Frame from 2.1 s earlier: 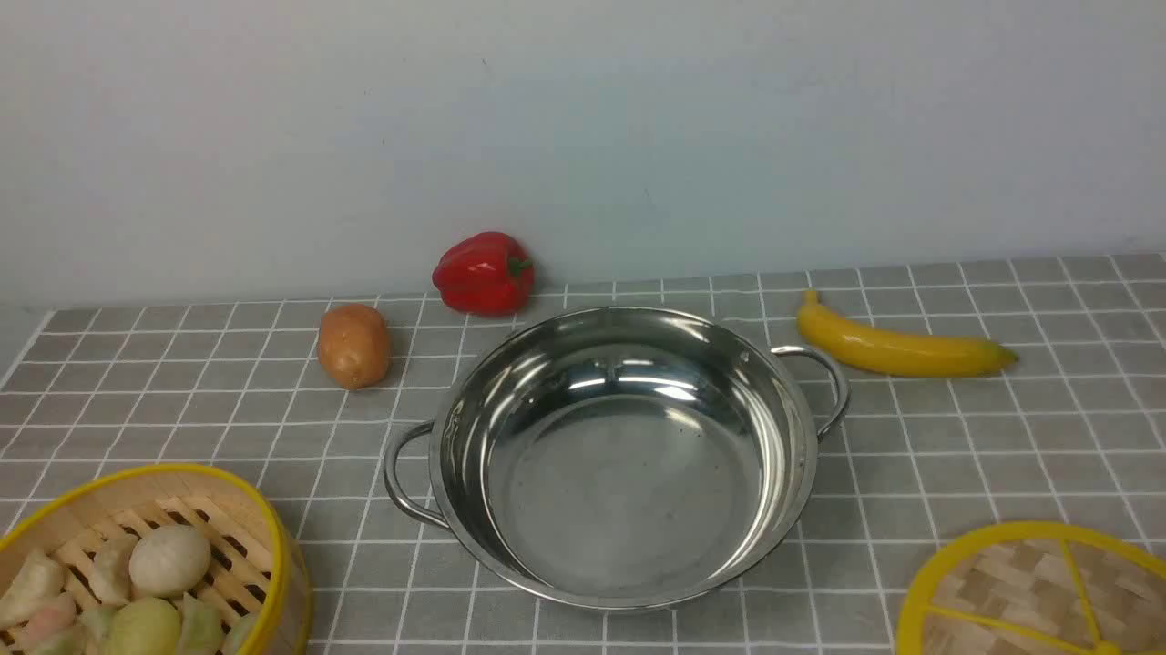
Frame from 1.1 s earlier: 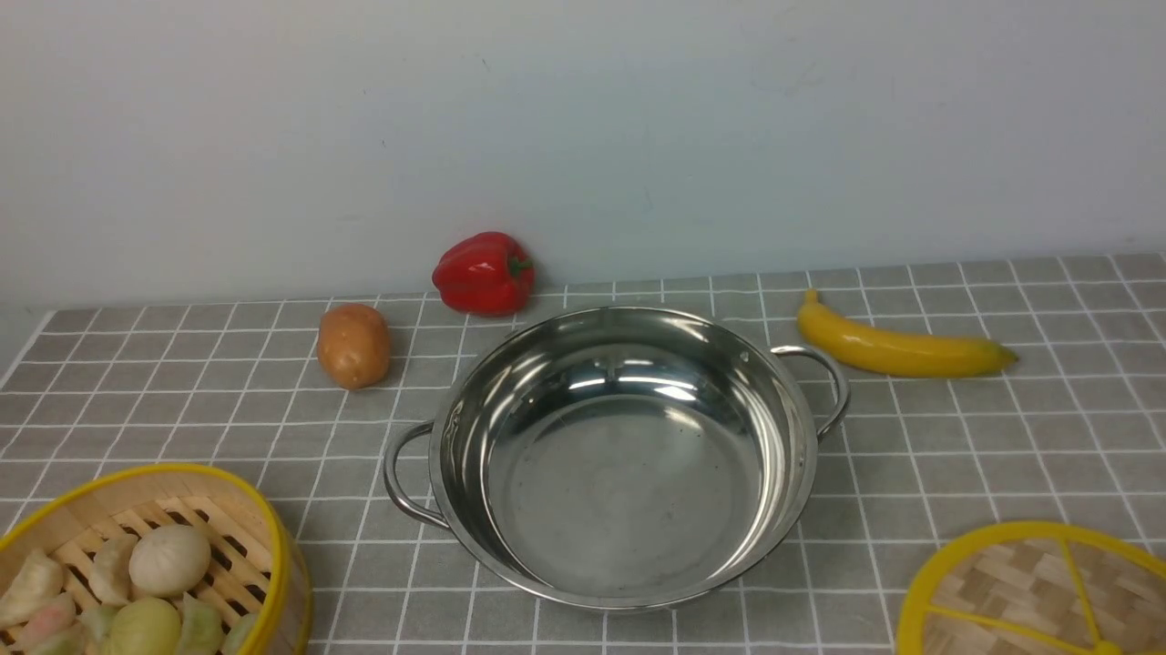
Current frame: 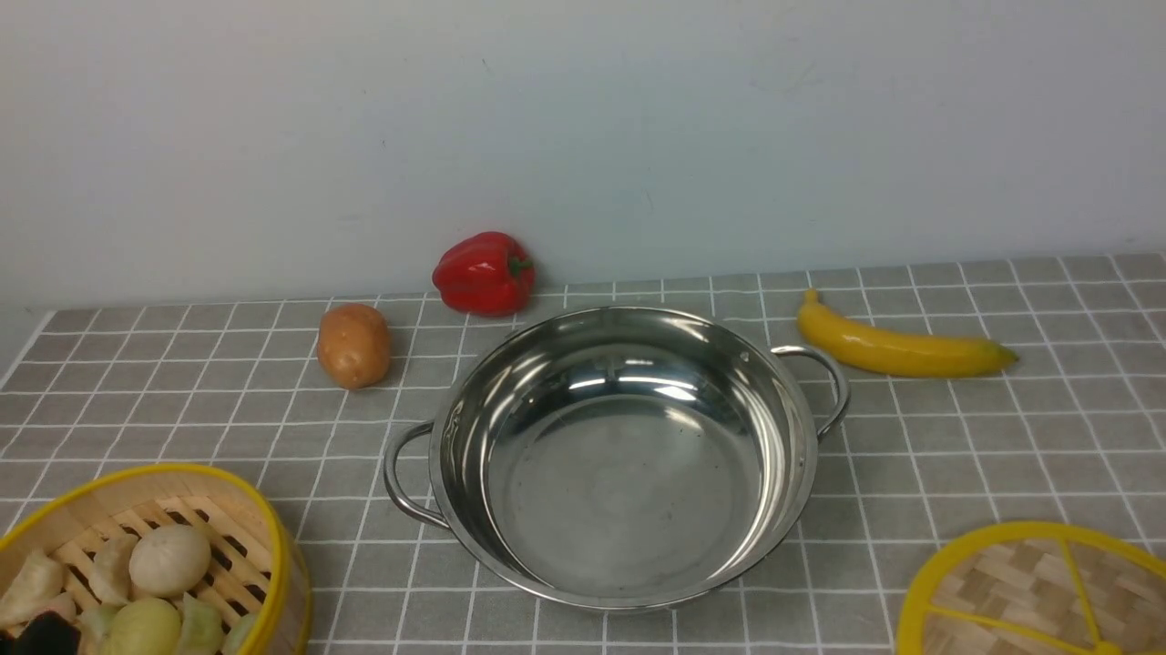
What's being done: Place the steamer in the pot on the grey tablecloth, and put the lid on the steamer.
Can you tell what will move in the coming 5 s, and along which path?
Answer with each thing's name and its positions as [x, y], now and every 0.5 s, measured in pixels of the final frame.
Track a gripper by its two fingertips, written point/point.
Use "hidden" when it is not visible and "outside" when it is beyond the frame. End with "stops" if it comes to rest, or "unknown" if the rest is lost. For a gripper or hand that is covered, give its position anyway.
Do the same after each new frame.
bamboo steamer basket with dumplings: [142, 593] [142, 593] [142, 593] [142, 593] [142, 593] [142, 593] [140, 591] [138, 589] [137, 588] [173, 452] [383, 348]
robot's left gripper: [24, 651]/[72, 637] outside [96, 535]/[145, 541] [113, 625]/[143, 651] outside outside outside outside outside [80, 616]/[86, 628] [410, 398]/[413, 411]

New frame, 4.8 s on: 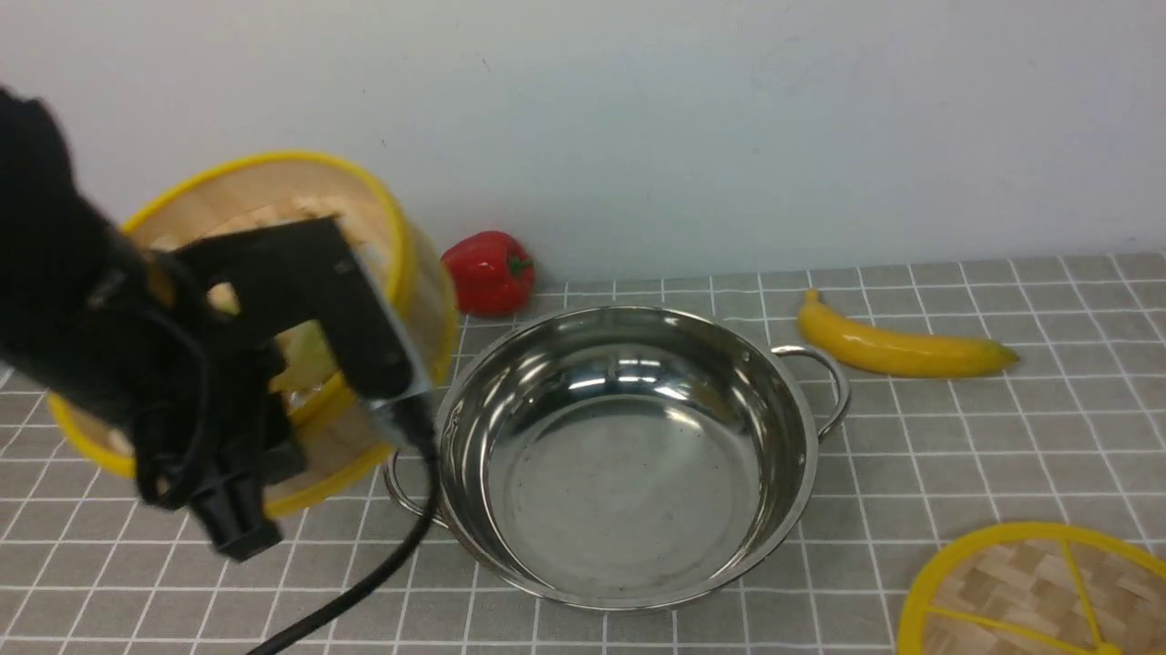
bamboo steamer basket with dumplings: [255, 333] [574, 369] [590, 402] [605, 435] [611, 455] [609, 465] stops
robot's left gripper: [264, 453]/[269, 466] [573, 458]/[575, 471] [584, 509]/[585, 520] [632, 533]/[634, 545] [635, 556]/[638, 566] [601, 534]/[621, 604] [666, 374]/[704, 457] outside outside [54, 243]/[59, 243] outside

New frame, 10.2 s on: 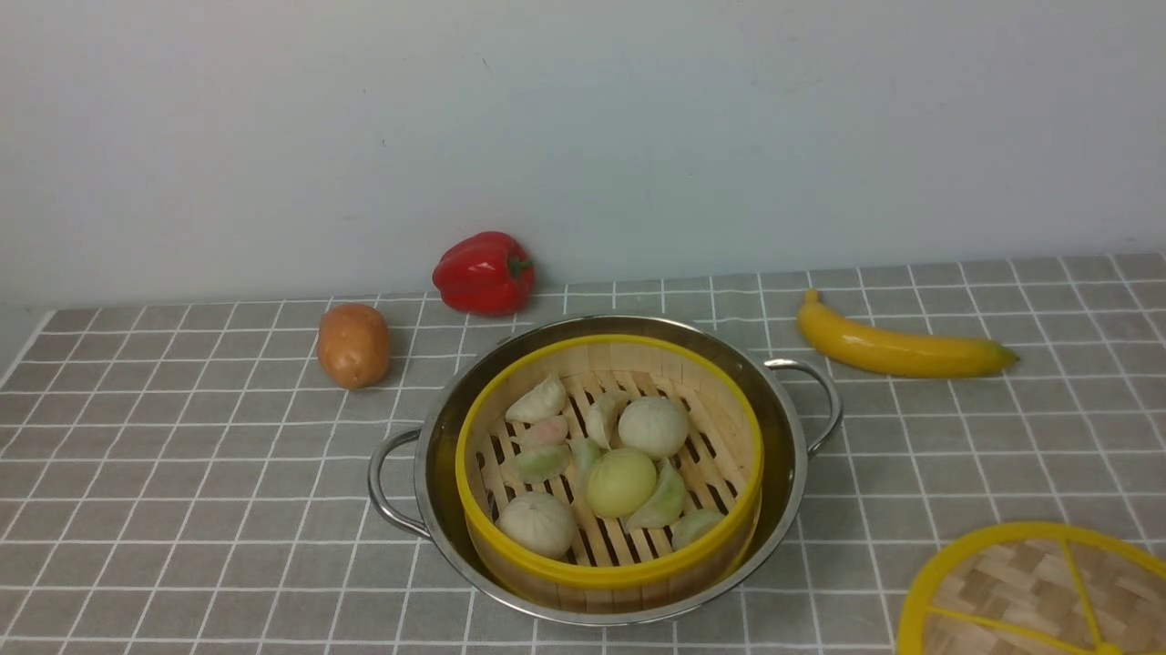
woven bamboo lid with yellow rim: [1062, 633] [1062, 633] [1062, 633] [1065, 637] [1068, 561] [933, 392] [723, 346] [631, 395] [611, 422] [607, 436] [607, 448]
robot's right gripper: outside outside/[1133, 636] outside/[1149, 637] outside [1148, 641]/outside [1023, 299]/[1043, 282] [717, 313]/[724, 292] [655, 394]/[656, 372] [629, 396]/[627, 374] [616, 411]/[613, 390] [609, 414]/[606, 392]

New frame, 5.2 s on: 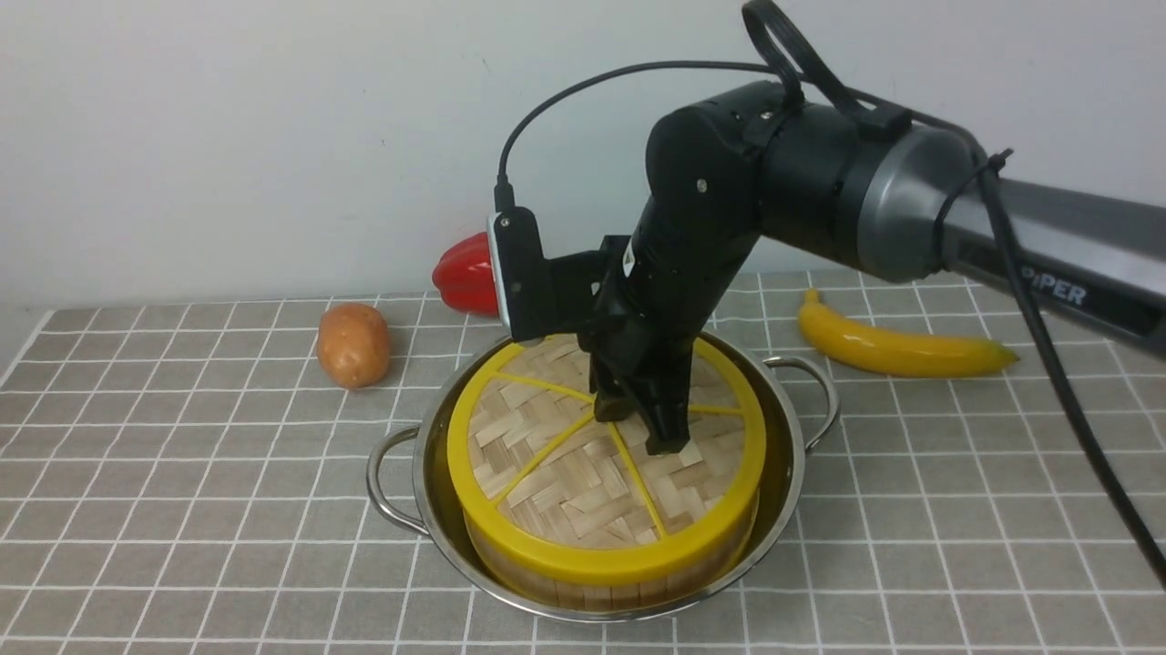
robot's right gripper: [610, 414]/[606, 392] [620, 406]/[616, 384] [611, 403]/[606, 382] [601, 405]/[597, 384] [595, 408]/[595, 349] [584, 257]/[608, 190] [541, 235]/[541, 235] [540, 241]/[541, 241] [540, 242]/[541, 240] [556, 229]/[562, 225] outside

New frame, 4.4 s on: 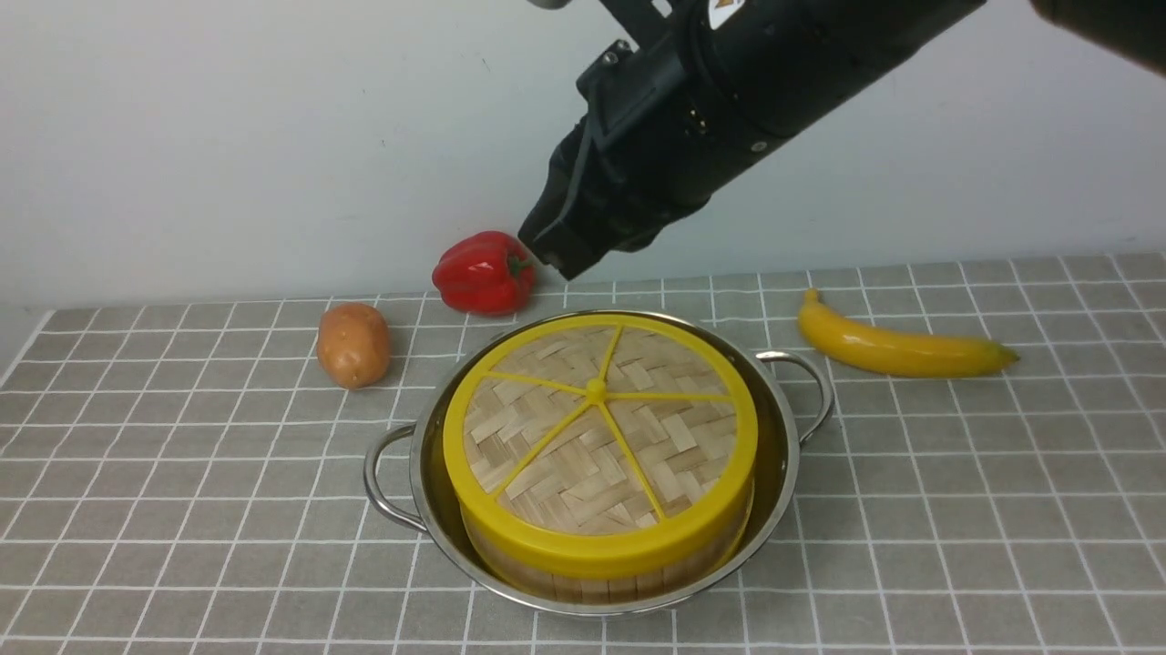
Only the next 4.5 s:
robot's right gripper: [542, 242]/[546, 238] outside outside outside outside outside outside stops

